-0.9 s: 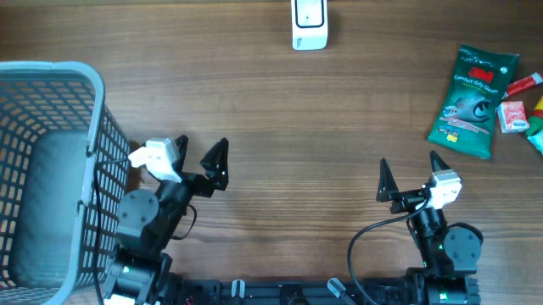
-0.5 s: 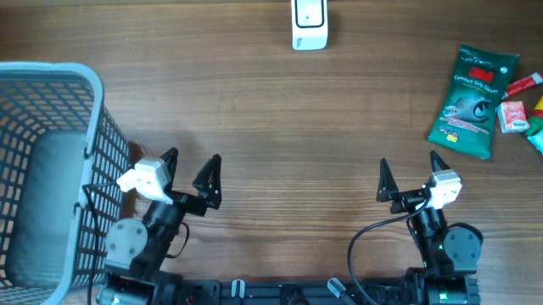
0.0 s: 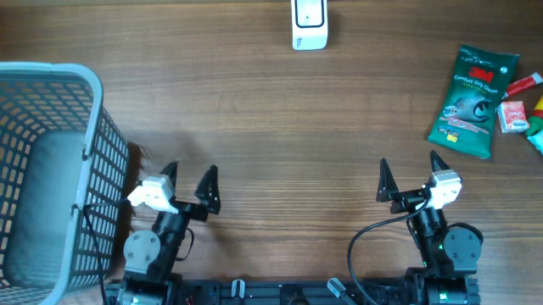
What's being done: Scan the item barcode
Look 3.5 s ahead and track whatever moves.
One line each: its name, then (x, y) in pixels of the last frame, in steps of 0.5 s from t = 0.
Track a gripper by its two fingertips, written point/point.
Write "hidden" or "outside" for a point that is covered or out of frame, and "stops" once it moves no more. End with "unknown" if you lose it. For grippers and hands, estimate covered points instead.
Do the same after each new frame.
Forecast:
robot's left gripper: (176, 162)/(213, 167) (157, 161)/(201, 163) (151, 162)/(195, 162) stops

